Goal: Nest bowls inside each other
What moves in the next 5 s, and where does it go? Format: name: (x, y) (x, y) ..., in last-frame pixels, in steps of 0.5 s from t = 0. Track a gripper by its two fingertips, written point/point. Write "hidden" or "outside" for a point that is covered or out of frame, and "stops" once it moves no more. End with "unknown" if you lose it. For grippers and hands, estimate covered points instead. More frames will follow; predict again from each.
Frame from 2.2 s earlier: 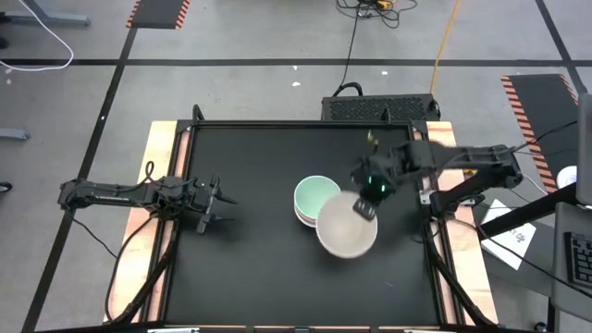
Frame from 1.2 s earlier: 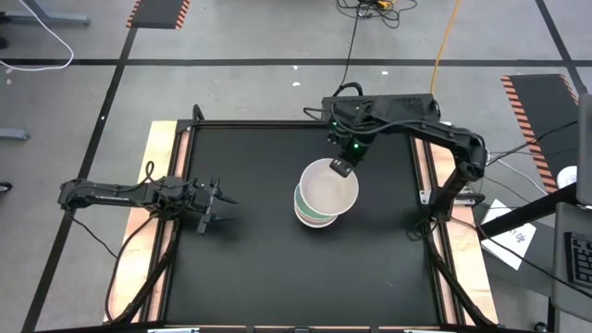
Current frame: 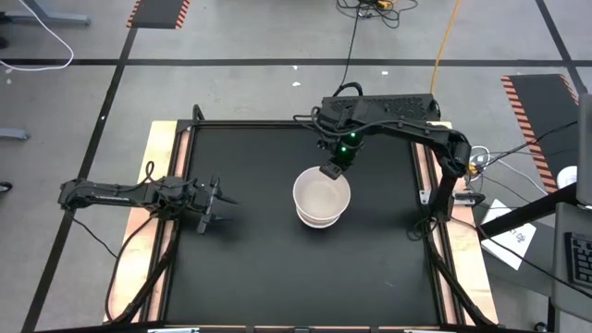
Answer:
left gripper: (238, 203)/(233, 219) (239, 204)/(234, 220) (239, 204)/(234, 220) (239, 204)/(234, 220) (239, 204)/(234, 220) (239, 203)/(234, 219) (239, 197)/(236, 213) (239, 193)/(237, 209) stops
right gripper: (329, 175)/(332, 171) (327, 175)/(330, 170) (325, 177)/(332, 167) (331, 172)/(339, 164) (337, 167)/(345, 161) (343, 165)/(351, 161) (351, 171)/(354, 175) (355, 177)/(355, 187) (358, 182)/(358, 192) (367, 186)/(368, 197) (370, 191)/(371, 202)

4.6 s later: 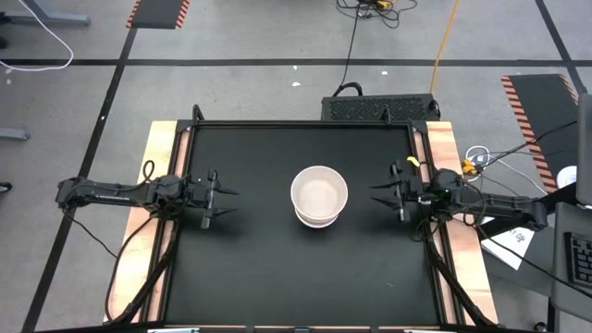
left gripper: (240, 193)/(238, 209) (239, 190)/(237, 206) (238, 190)/(236, 206) (232, 181)/(233, 197) (230, 180)/(231, 196) (231, 183)/(232, 198) (232, 185)/(232, 200) (232, 188)/(232, 200) (233, 195)/(233, 197) stops
right gripper: (369, 187)/(370, 198) (371, 193)/(372, 203) (374, 199)/(376, 209) (372, 192)/(372, 203) (371, 180)/(371, 191) (370, 179)/(370, 189) (369, 179)/(369, 189) (368, 182)/(367, 190) (369, 189)/(369, 191) stops

